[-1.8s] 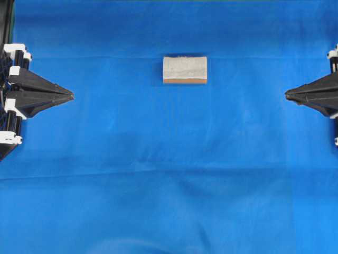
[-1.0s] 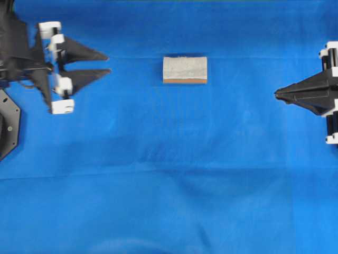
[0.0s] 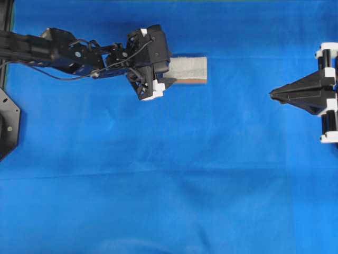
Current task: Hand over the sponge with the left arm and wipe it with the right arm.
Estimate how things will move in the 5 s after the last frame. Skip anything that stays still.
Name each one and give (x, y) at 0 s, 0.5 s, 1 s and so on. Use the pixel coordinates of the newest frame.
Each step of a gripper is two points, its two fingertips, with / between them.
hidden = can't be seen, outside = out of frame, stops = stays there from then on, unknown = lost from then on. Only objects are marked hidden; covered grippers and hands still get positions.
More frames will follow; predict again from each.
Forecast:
grey and orange sponge: (185, 70) (183, 69) (183, 77) (185, 109) (183, 110) (183, 110) (182, 112) (183, 114) (184, 115) (187, 115) (187, 120)
robot's left gripper: (172, 50)/(178, 82) (171, 60)/(174, 80) (173, 68)/(176, 84) (175, 103)/(177, 118) (174, 103)/(176, 118) (174, 103)/(176, 118) (174, 104)/(175, 118) (175, 109)/(176, 120) (175, 100)/(175, 135) (149, 99)/(148, 137) (146, 98)/(145, 137)
robot's right gripper: (275, 101)/(275, 89) (273, 100)/(273, 88) (269, 99)/(269, 87) (264, 98)/(264, 87) (236, 117)/(235, 85) (199, 127)/(198, 87) (188, 133)/(187, 95) (187, 121)/(187, 105) (192, 119)/(191, 104) (202, 117)/(202, 101) (193, 125)/(193, 111)

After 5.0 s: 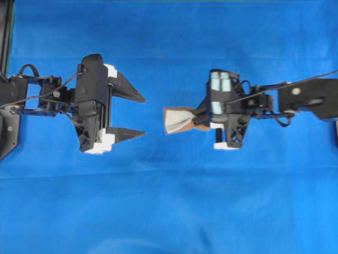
grey and orange sponge: (186, 120) (184, 122) (183, 126) (182, 131) (181, 136) (181, 119) (182, 102) (182, 117) (181, 133) (182, 117) (183, 105)
robot's right gripper: (193, 125)/(193, 111) (190, 124)/(190, 111) (198, 72)/(201, 60) (191, 103)/(193, 91) (191, 150)/(190, 137) (193, 96)/(195, 84) (195, 85)/(198, 73) (191, 152)/(190, 139) (190, 130)/(190, 118) (192, 107)/(193, 95) (191, 109)/(192, 97)

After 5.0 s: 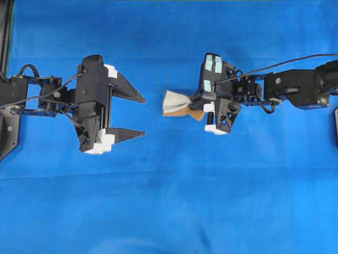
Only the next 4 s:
robot's left gripper: (146, 98)/(145, 137) (146, 98)/(145, 137) (146, 98)/(145, 137) (146, 98)/(145, 137) (143, 98)/(142, 137) (108, 90)/(105, 131) (53, 84)/(48, 127) (46, 93)/(41, 132) (47, 94)/(42, 133)
robot's right gripper: (191, 109)/(192, 97) (188, 126)/(191, 94) (186, 125)/(189, 91) (195, 125)/(195, 86) (196, 126)/(197, 86) (245, 117)/(245, 73) (302, 116)/(301, 70) (301, 120)/(302, 79) (300, 121)/(300, 82)

